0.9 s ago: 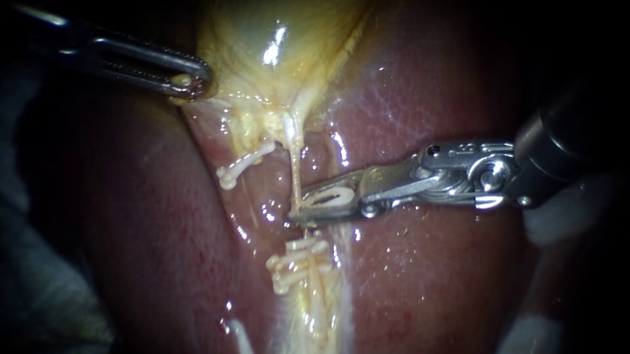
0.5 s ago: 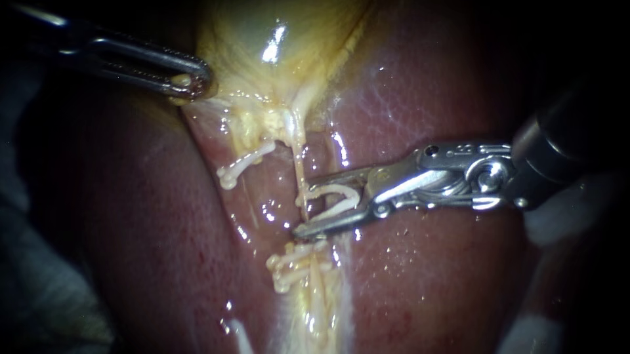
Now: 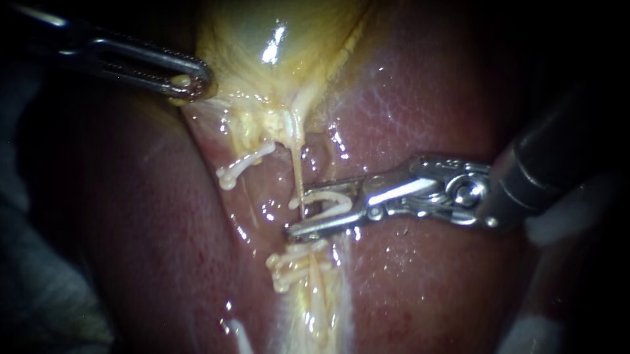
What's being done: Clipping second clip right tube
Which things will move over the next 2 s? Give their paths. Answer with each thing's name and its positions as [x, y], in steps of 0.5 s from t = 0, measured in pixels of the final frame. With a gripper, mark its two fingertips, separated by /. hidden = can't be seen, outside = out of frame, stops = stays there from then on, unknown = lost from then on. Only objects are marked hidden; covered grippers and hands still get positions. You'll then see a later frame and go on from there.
white surgical clip: [321, 207] [300, 220] [294, 236] [294, 248] [299, 247]
right gripper: [296, 193]/[286, 234] [272, 210]/[267, 246] [262, 224]/[264, 261] [258, 239]/[267, 277] [262, 245]/[270, 274]

